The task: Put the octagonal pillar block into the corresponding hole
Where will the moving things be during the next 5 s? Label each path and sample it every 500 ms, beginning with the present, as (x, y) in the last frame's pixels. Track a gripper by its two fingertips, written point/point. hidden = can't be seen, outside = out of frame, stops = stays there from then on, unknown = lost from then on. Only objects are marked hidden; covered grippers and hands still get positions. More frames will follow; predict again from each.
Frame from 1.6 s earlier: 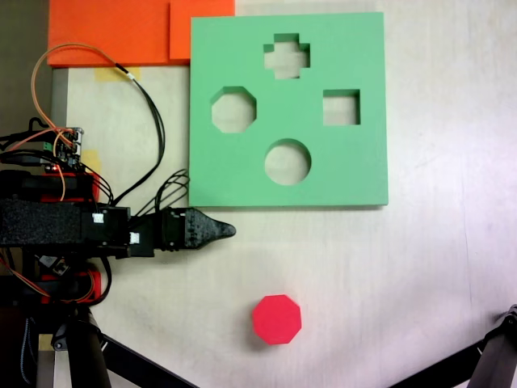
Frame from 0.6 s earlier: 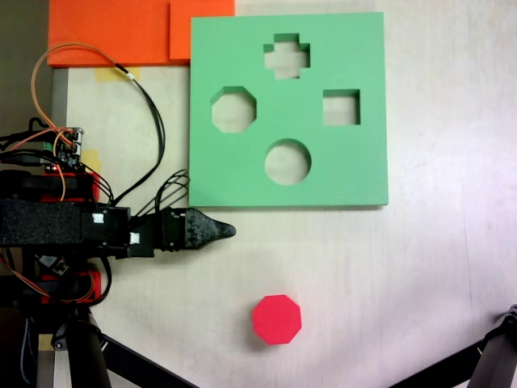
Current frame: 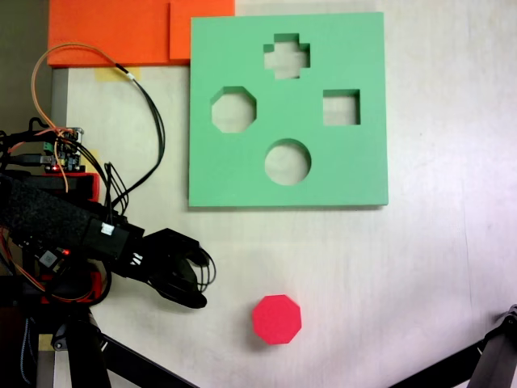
red octagonal block: (276, 319) (276, 319) (276, 319) (276, 319) (276, 319) (276, 319) (276, 319) (271, 253) (253, 179) (225, 108) (231, 99)
gripper: (218, 288)/(193, 261) (211, 275)/(183, 247) (279, 319)/(216, 257) (293, 331)/(236, 271) (295, 333)/(240, 275) (286, 324)/(245, 279) (279, 313)/(240, 272) (274, 288)/(231, 248) (257, 159)/(199, 147) (249, 120)/(192, 116) (254, 104)/(199, 103)

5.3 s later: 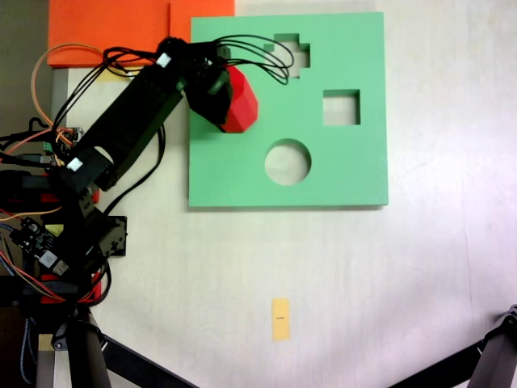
gripper: (254, 104)/(199, 103) (250, 102)/(196, 101) (248, 101)/(194, 100) (254, 108)/(200, 106) (267, 129)/(205, 122) (284, 116)/(198, 112) (268, 114)/(188, 133) (277, 205)/(240, 209) (247, 227)/(220, 232) (230, 233)/(195, 236) (230, 232)/(195, 235)

